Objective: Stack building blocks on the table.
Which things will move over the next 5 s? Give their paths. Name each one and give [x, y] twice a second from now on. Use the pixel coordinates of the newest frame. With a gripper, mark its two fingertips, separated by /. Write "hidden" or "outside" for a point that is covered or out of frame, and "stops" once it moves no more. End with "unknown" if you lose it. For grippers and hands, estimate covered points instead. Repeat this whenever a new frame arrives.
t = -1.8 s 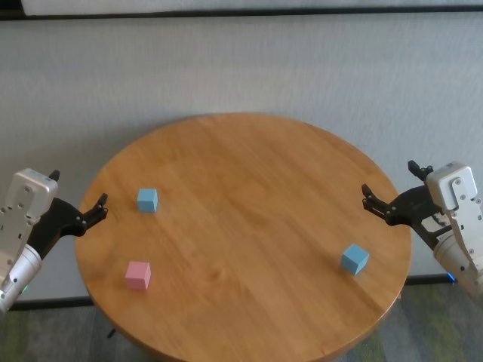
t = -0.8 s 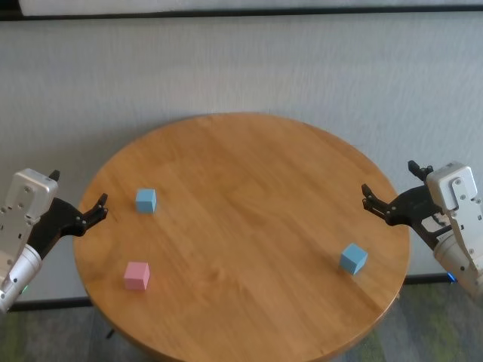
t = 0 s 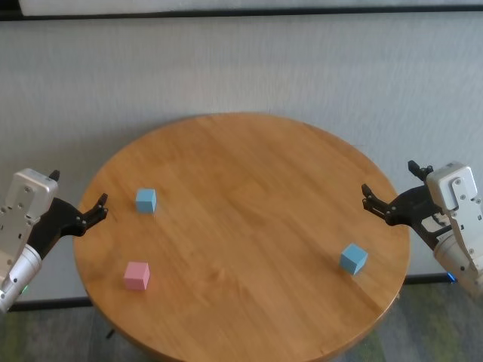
robot's left gripper: [54, 172]/[98, 193] [66, 180]/[109, 204] [86, 209]/[124, 233] [100, 233]/[137, 254] [110, 250]/[147, 268] [101, 248]/[142, 264] [101, 249]/[142, 263] [103, 256]/[144, 270] [106, 262]/[146, 275] [111, 263]/[150, 277] [112, 261]/[151, 274]

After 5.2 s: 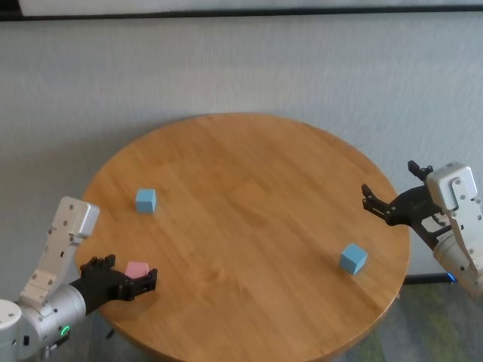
pink cube: [137, 276] [137, 276] [136, 275] [133, 273] [133, 269] [138, 264] [143, 258] [172, 245] [203, 250] [221, 252] [236, 252]
robot's left gripper: [111, 261]/[150, 274] [111, 260]/[149, 273] [115, 261]/[147, 272] [120, 263]/[141, 270] [123, 264]/[139, 270] [128, 261]/[144, 267] [143, 249]/[157, 256] [176, 237]/[188, 247] [206, 241]/[217, 252] [223, 244]/[234, 256] [239, 242]/[249, 254]

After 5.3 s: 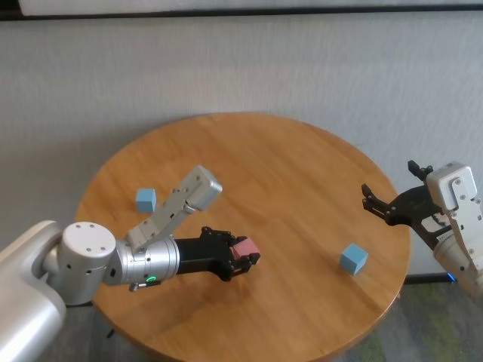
pink cube: [245, 252] [249, 258] stops
robot's left gripper: [245, 243]/[255, 255] [249, 247]/[258, 259] [248, 248]/[258, 261] [247, 247]/[259, 261] [245, 242]/[263, 265] [246, 233]/[270, 262] [225, 195]/[256, 221] [176, 157]/[215, 177] [170, 153]/[210, 173] [175, 156]/[214, 176] [177, 157]/[216, 178]
robot's right gripper: [363, 189]/[405, 167] [363, 189]/[405, 167] [363, 189]/[405, 167] [363, 189]/[405, 167] [363, 189]/[405, 167] [363, 189]/[405, 167] [363, 189]/[405, 167] [363, 189]/[405, 167] [359, 198]/[399, 176] [352, 240]/[388, 216] [352, 263]/[384, 238]

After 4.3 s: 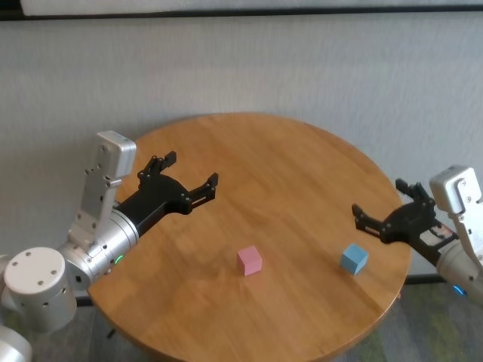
blue cube: [354, 259] [354, 259] [354, 259] [354, 259] [354, 259] [354, 259] [354, 259] [355, 258] [354, 257] [337, 255] [298, 245]
robot's right gripper: [354, 220]/[392, 198] [352, 259]/[386, 234] [347, 261]/[377, 235] [336, 261]/[366, 236] [331, 265]/[361, 241] [332, 267]/[361, 243] [333, 265]/[359, 244] [338, 261]/[355, 248] [339, 259]/[350, 250] [312, 256]/[323, 247] [274, 254]/[286, 244]

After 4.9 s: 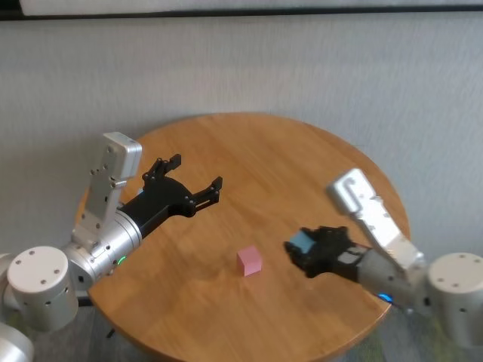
blue cube: [302, 245] [283, 245] [264, 245] [253, 245] [249, 248] stops
robot's right gripper: [280, 254]/[292, 244] [256, 255]/[268, 245] [245, 249]/[258, 240] [238, 249]/[252, 240] [235, 251]/[248, 242] [235, 251]/[248, 242] [235, 251]/[248, 241] [232, 253]/[251, 239] [226, 253]/[257, 231] [239, 221]/[276, 196] [261, 192]/[300, 163]

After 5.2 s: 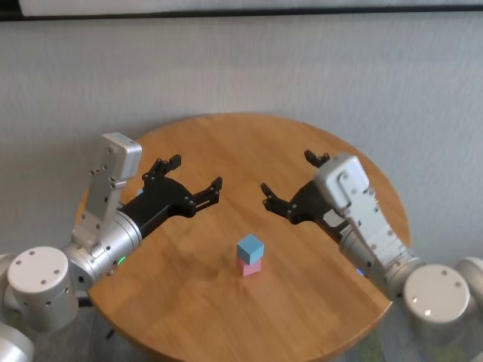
robot's left gripper: [178, 158]/[216, 179] [178, 158]/[216, 179] [177, 158]/[216, 178] [169, 157]/[208, 174] [153, 167]/[192, 181] [140, 181]/[179, 192] [130, 186]/[168, 195] [132, 189]/[169, 199] [128, 191]/[166, 201] stops

